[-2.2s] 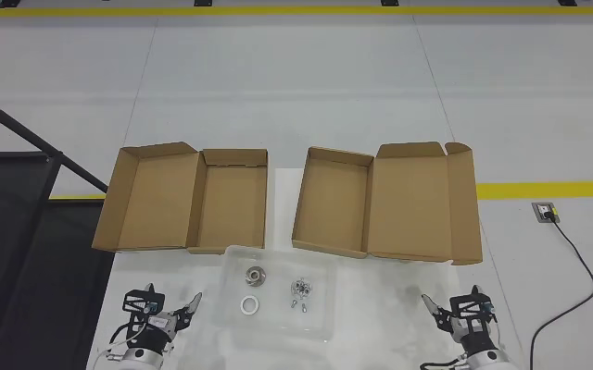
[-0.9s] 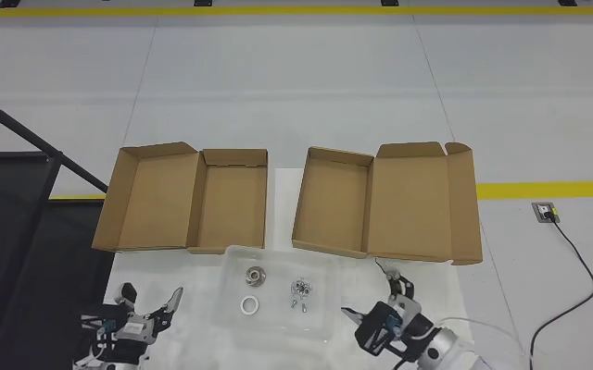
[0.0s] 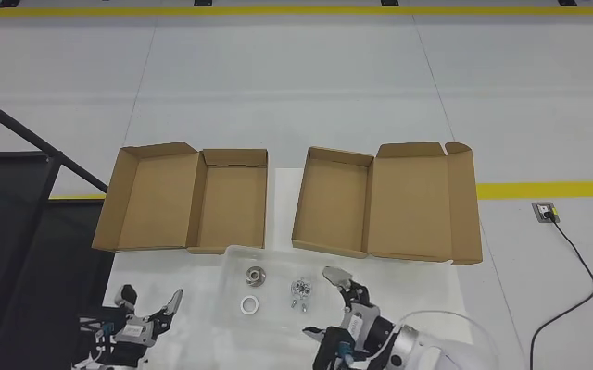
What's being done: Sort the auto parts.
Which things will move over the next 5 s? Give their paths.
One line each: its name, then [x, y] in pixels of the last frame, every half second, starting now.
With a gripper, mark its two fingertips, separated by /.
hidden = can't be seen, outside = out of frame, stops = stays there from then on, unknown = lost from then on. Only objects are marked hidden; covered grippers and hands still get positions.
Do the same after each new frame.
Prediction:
silver cylindrical metal hub: [300, 288] hidden hidden hidden [300, 288] [300, 286] [298, 277] [303, 238] [317, 189] [319, 184] [319, 185]
robot's left gripper: [122, 287]/[184, 292] [108, 294]/[172, 294] [105, 295]/[169, 294] [113, 288]/[178, 290] stops
robot's right gripper: [304, 334]/[330, 263] [270, 339]/[277, 264] [280, 337]/[283, 268] [275, 325]/[286, 264] [288, 315]/[304, 261] [295, 301]/[305, 269] [288, 290]/[294, 269] [297, 254]/[305, 229] [305, 195]/[316, 174] [303, 198]/[314, 178] [311, 187]/[324, 174]

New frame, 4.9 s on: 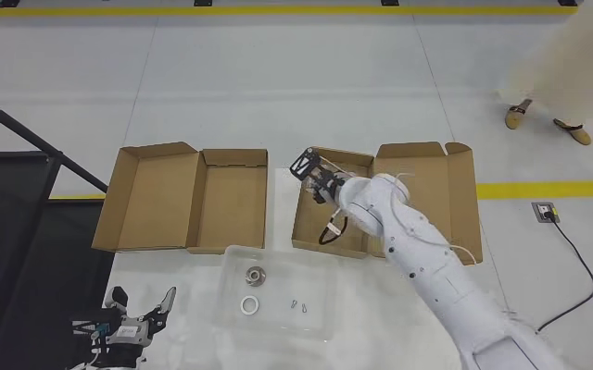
silver cylindrical metal hub: [318, 184] [329, 190] [332, 198] hidden hidden hidden hidden [331, 203] stops
robot's right gripper: [309, 188]/[322, 174] [319, 194]/[333, 183] [323, 202]/[337, 192] [321, 205]/[340, 190] [313, 212]/[348, 185] [295, 193]/[330, 162] [282, 219]/[305, 170] [293, 287]/[300, 226] [294, 295]/[296, 235] [292, 311]/[289, 265] [294, 314]/[291, 287]

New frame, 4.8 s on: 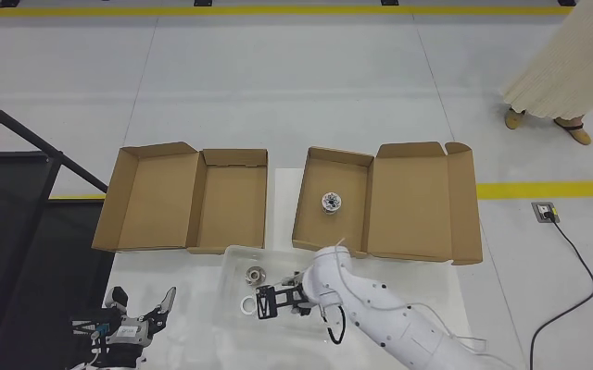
small silver bolt: hidden hidden hidden hidden hidden hidden [293, 250] [307, 233] [306, 216] hidden hidden
robot's right gripper: [295, 316]/[290, 279] [295, 314]/[291, 287] [294, 310]/[291, 291] [296, 311]/[293, 296] [296, 305]/[296, 303] [282, 278]/[282, 277] [290, 247]/[291, 246] [307, 239]/[307, 238] [306, 218]/[306, 217] [309, 225]/[309, 224] [317, 227]/[317, 226]

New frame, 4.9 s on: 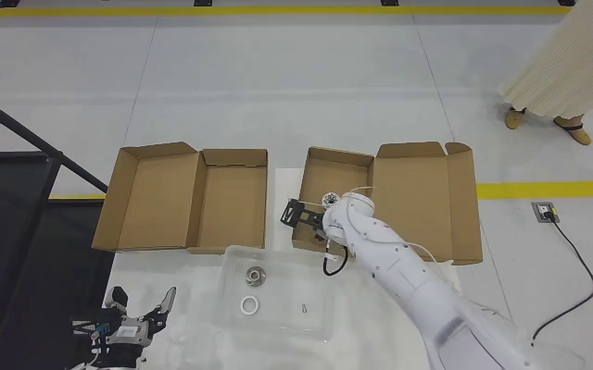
robot's right gripper: [317, 226]/[317, 225] [317, 239]/[322, 227] [313, 231]/[320, 219] [302, 219]/[307, 208] [287, 216]/[291, 203] [301, 280]/[305, 251] [300, 315]/[306, 284] [299, 316]/[309, 292] [303, 315]/[316, 293] [304, 316]/[315, 299] [307, 312]/[314, 301]

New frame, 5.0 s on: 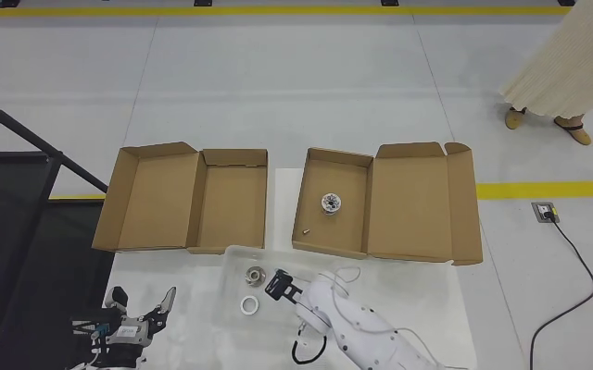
small silver bolt: hidden hidden hidden [307, 220] hidden hidden hidden hidden [328, 231] [324, 242] [328, 245]
robot's right gripper: [307, 312]/[314, 301] [303, 296]/[303, 295] [297, 254]/[298, 254] [305, 223]/[305, 223] [317, 211]/[317, 210] [333, 223]/[333, 222] [340, 231]/[341, 231] [340, 232]/[341, 230] [336, 231]/[342, 222] [331, 221]/[339, 212] [331, 224]/[339, 212]

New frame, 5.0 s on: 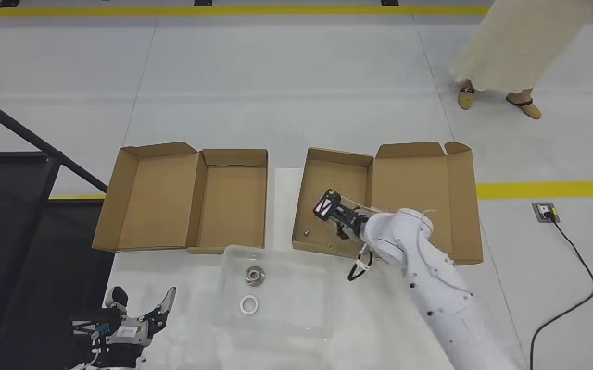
robot's left gripper: [111, 290]/[177, 290] [111, 290]/[177, 290] [111, 284]/[178, 287] [161, 240]/[214, 277] [215, 230]/[240, 286] [227, 232]/[244, 290] [258, 232]/[258, 292] [257, 245]/[245, 305] [254, 259]/[240, 314] [246, 262]/[241, 292] [254, 255]/[247, 292]
robot's right gripper: [331, 224]/[339, 212] [307, 248]/[317, 225] [303, 284]/[325, 224] [305, 320]/[321, 249] [325, 352]/[342, 272] stops

